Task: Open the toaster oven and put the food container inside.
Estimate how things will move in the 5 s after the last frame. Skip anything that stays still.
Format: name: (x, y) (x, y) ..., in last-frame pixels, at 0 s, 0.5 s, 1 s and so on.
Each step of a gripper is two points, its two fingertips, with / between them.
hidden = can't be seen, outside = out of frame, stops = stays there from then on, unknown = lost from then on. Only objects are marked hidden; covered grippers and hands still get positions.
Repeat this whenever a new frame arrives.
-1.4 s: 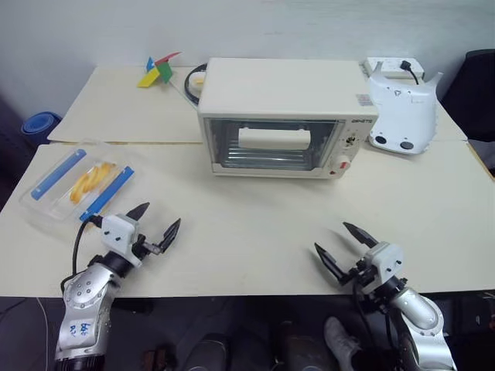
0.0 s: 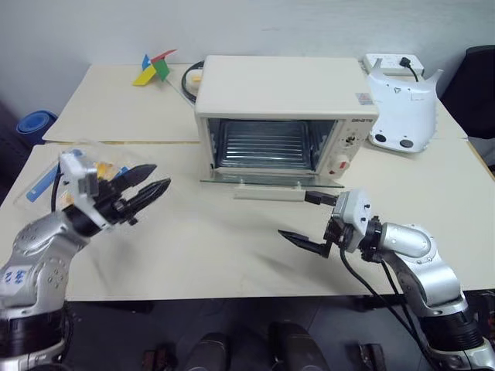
glass toaster oven door: (271, 182) (270, 193) (269, 206) stops
clear food container with blue latches: (80, 185) (80, 185) (80, 185) (80, 185) (80, 185) (76, 185) (138, 184) (201, 183) (257, 185) (271, 195) (272, 196)
left gripper: (156, 165)/(170, 180) (196, 182)/(202, 188) (220, 204)/(222, 206) (77, 247)/(103, 247) (9, 206)/(15, 208) (48, 193)/(52, 199) (105, 186)/(107, 191) (162, 179)/(162, 183) (213, 178)/(213, 182) (231, 174)/(232, 178) (204, 223)/(204, 226)
right gripper: (299, 195)/(278, 230) (331, 201)/(306, 233) (361, 203)/(333, 233) (302, 169)/(283, 208) (290, 172)/(275, 216) (292, 182)/(276, 222) (308, 187)/(289, 225) (323, 192)/(301, 228) (336, 199)/(310, 233) (333, 206)/(309, 236) (294, 263)/(293, 267)

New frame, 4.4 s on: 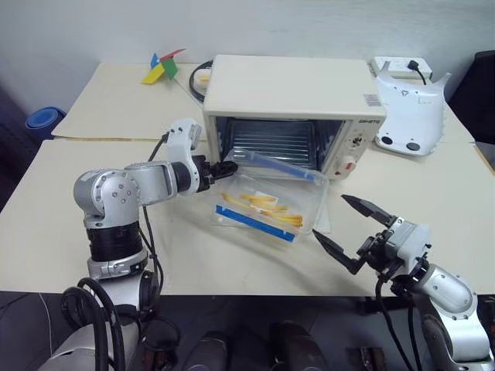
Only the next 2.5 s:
clear food container with blue latches: (271, 195) (272, 195) (275, 169) (271, 146) (268, 140) (268, 140)
left gripper: (236, 164)/(237, 168) (209, 213)/(210, 217) (229, 194)/(230, 197) (244, 170)/(245, 173) (200, 186)/(203, 209) (167, 202)/(172, 239)
right gripper: (341, 195)/(312, 230) (302, 251)/(296, 260) (302, 214)/(301, 217) (301, 175)/(300, 178) (317, 201)/(316, 203) (319, 221)/(319, 224)

